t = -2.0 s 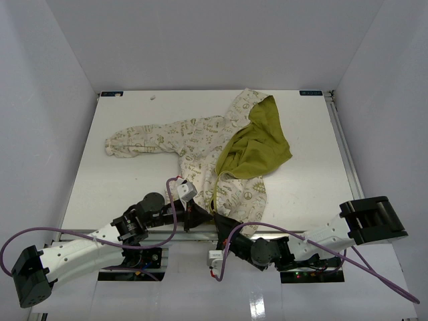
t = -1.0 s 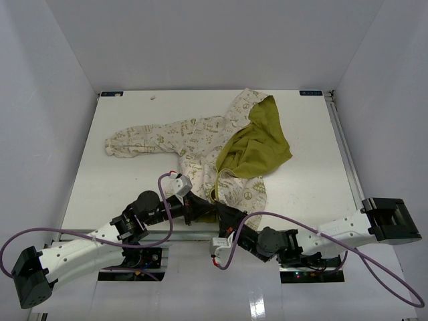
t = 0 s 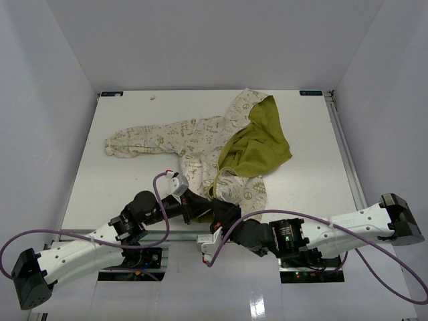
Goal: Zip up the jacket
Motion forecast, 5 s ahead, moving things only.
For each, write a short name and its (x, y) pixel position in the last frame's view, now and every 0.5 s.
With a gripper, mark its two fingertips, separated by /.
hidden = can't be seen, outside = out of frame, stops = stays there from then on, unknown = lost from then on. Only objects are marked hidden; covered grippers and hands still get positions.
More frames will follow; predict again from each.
robot's left gripper: (215, 205)/(215, 205) (215, 205)/(215, 205) (212, 199)/(215, 204) (198, 176)/(208, 186) (197, 172)/(207, 181) (201, 167)/(210, 177) (204, 175)/(204, 175) (201, 179)/(201, 179) (203, 185)/(203, 185) (210, 196)/(210, 196) (213, 200)/(213, 200)
robot's right gripper: (212, 200)/(212, 200) (214, 197)/(214, 197) (213, 186)/(213, 186) (209, 175)/(209, 174) (212, 168)/(212, 168) (211, 169)/(211, 169) (208, 170)/(208, 170) (204, 166)/(204, 166) (205, 169)/(205, 169) (210, 158)/(210, 158) (214, 155)/(213, 151)

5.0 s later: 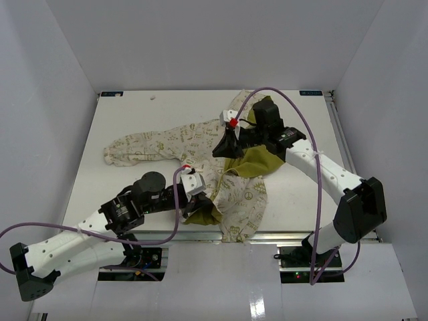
cream patterned jacket with olive lining: (214, 159) (213, 164) (213, 167) stops
robot's left gripper: (213, 200)/(213, 200) (207, 200)/(207, 200) (209, 200)/(209, 200) (210, 199)/(210, 199) (210, 199)/(210, 199) (210, 197)/(210, 197) (209, 196)/(209, 196) (209, 195)/(209, 195) (209, 195)/(209, 195) (208, 194)/(208, 194) (205, 194)/(205, 194)
robot's right gripper: (212, 155)/(212, 152) (232, 157)/(230, 150) (223, 167)/(220, 165) (216, 176)/(212, 173) (214, 186)/(210, 180) (213, 190)/(208, 183) (212, 189)/(208, 183) (210, 187)/(207, 183) (210, 186)/(209, 184) (210, 185)/(210, 185) (216, 173)/(216, 173)

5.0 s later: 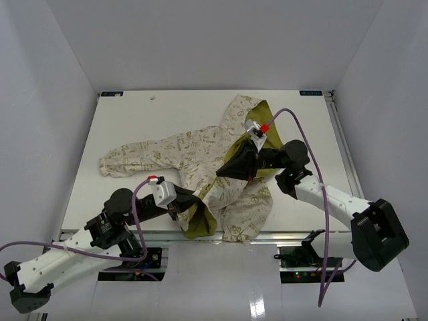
robot's left gripper: (205, 195)/(205, 195) (206, 195)/(206, 195) (207, 195)/(207, 195) (207, 195)/(207, 195) (208, 195)/(208, 195) (206, 194)/(206, 194) (206, 195)/(206, 195) (206, 196)/(206, 196) (206, 201)/(206, 201) stops
robot's right gripper: (216, 172)/(216, 172) (218, 185)/(214, 178) (214, 188)/(210, 182) (209, 190)/(207, 186) (207, 188)/(207, 188) (206, 181)/(206, 181) (206, 180)/(206, 180) (207, 180)/(207, 180) (213, 165)/(213, 165) (216, 181)/(213, 172) (208, 192)/(204, 185)

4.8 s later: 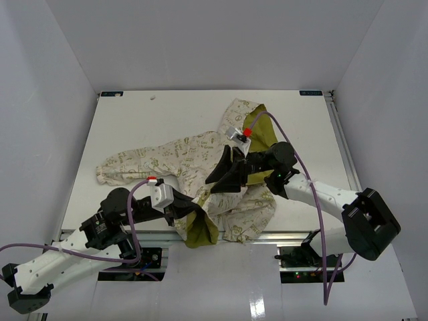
robot's left gripper: (205, 203)/(205, 203) (206, 203)/(206, 203) (205, 201)/(205, 201) (205, 200)/(205, 200) (204, 199)/(204, 199) (204, 197)/(204, 197) (203, 197)/(203, 197) (204, 195)/(204, 195) (201, 195)/(201, 195) (196, 194)/(198, 198) (193, 161)/(209, 183)
robot's right gripper: (210, 190)/(205, 182) (206, 192)/(205, 189) (210, 197)/(206, 192) (207, 198)/(207, 197) (206, 192)/(206, 192) (207, 183)/(207, 183) (202, 180)/(202, 180) (201, 178)/(201, 178) (196, 177)/(196, 177) (195, 175)/(195, 175) (204, 161)/(204, 161)

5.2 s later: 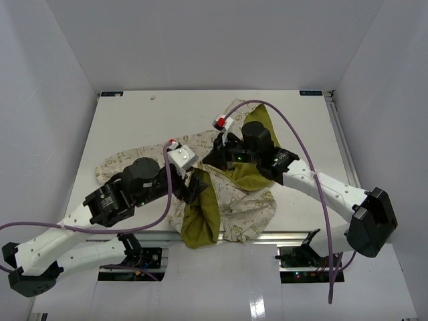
cream patterned jacket with olive lining: (209, 175) (209, 174) (209, 174) (209, 174) (209, 174) (209, 174) (209, 174) (208, 174) (206, 171) (212, 167) (217, 165)
robot's left gripper: (192, 167)/(207, 184) (192, 170)/(207, 182) (184, 173)/(200, 185) (175, 168)/(191, 182) (184, 178)/(189, 182) (190, 185)/(190, 185) (188, 186)/(188, 186) (188, 185)/(188, 185) (177, 176)/(177, 176) (166, 168)/(166, 168) (168, 157)/(168, 157)
robot's right gripper: (202, 161)/(202, 161) (194, 164)/(194, 164) (195, 167)/(195, 167) (194, 169)/(194, 169) (193, 174)/(193, 174) (193, 176)/(193, 176) (192, 170)/(192, 170) (207, 152)/(207, 152) (227, 121)/(227, 121) (266, 91)/(266, 91) (274, 86)/(274, 86)

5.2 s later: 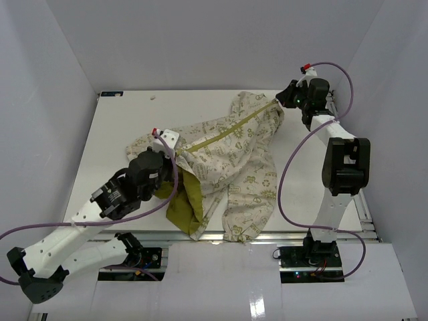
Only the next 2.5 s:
cream patterned jacket with olive lining: (219, 164) (221, 152) (221, 155) stops
robot's left gripper: (172, 157)/(172, 157) (161, 109)/(161, 109) (157, 139)/(180, 142) (191, 150)/(209, 158) (199, 163)/(212, 179) (199, 166)/(215, 182)
robot's right gripper: (277, 95)/(277, 95) (282, 80)/(282, 80) (272, 97)/(287, 97) (239, 119)/(259, 117) (246, 166)/(266, 160) (255, 164)/(275, 157)

